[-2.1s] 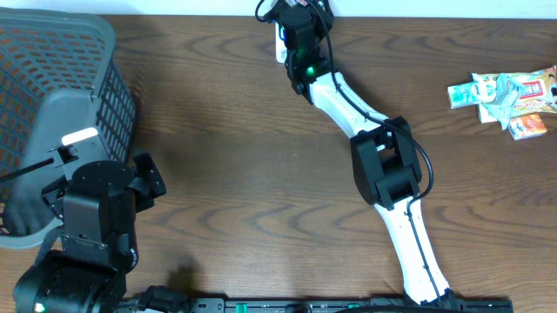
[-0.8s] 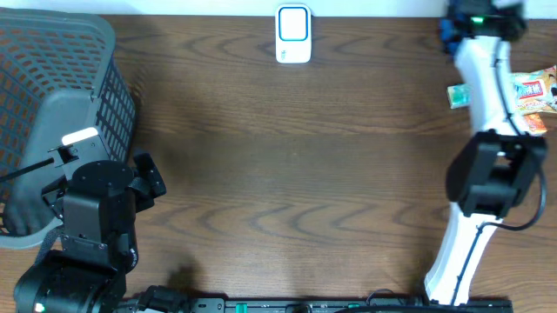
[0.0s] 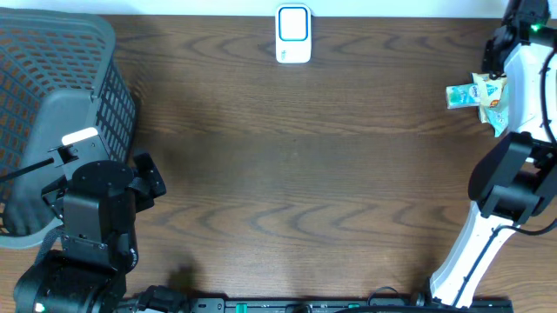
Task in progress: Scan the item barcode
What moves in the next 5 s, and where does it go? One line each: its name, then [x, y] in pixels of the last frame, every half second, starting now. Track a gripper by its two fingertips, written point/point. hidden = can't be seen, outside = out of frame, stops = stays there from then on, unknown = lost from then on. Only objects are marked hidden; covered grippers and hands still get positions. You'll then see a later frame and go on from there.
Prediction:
robot's right gripper: [503, 62]/[550, 68] [462, 46]/[511, 59] [438, 101]/[492, 114] [411, 144]/[469, 148] [391, 204]/[443, 202] [387, 207]/[437, 207] [375, 187]/[422, 181] [388, 182]/[434, 175] [398, 175]/[446, 168] [395, 175]/[444, 166] [397, 179]/[445, 171]

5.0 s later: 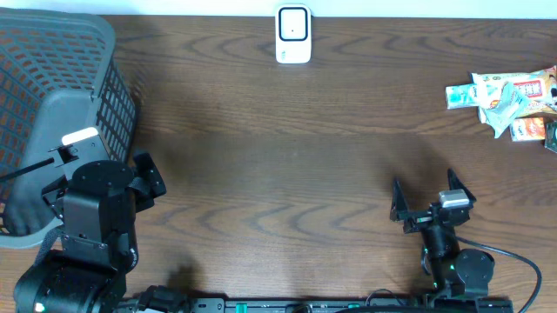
robot's left gripper: [76, 172]/[136, 152] [76, 172]/[136, 152] [76, 172]/[136, 152] [76, 172]/[136, 152] [76, 172]/[136, 152] [76, 172]/[136, 152] [76, 174]/[136, 153] [109, 200]/[164, 189] [156, 162]/[207, 171] [163, 162]/[211, 173] [151, 166]/[200, 173]

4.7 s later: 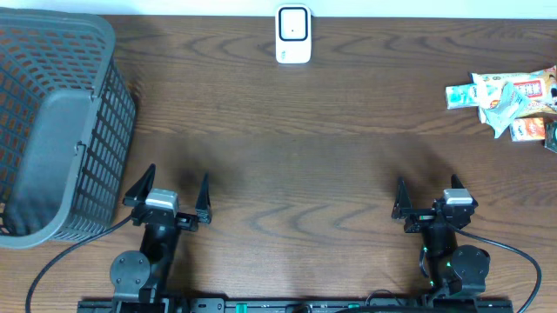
robot's left gripper: [154, 166]/[204, 174] [153, 166]/[201, 173] [149, 177]/[195, 179] [144, 179]/[190, 177] stops

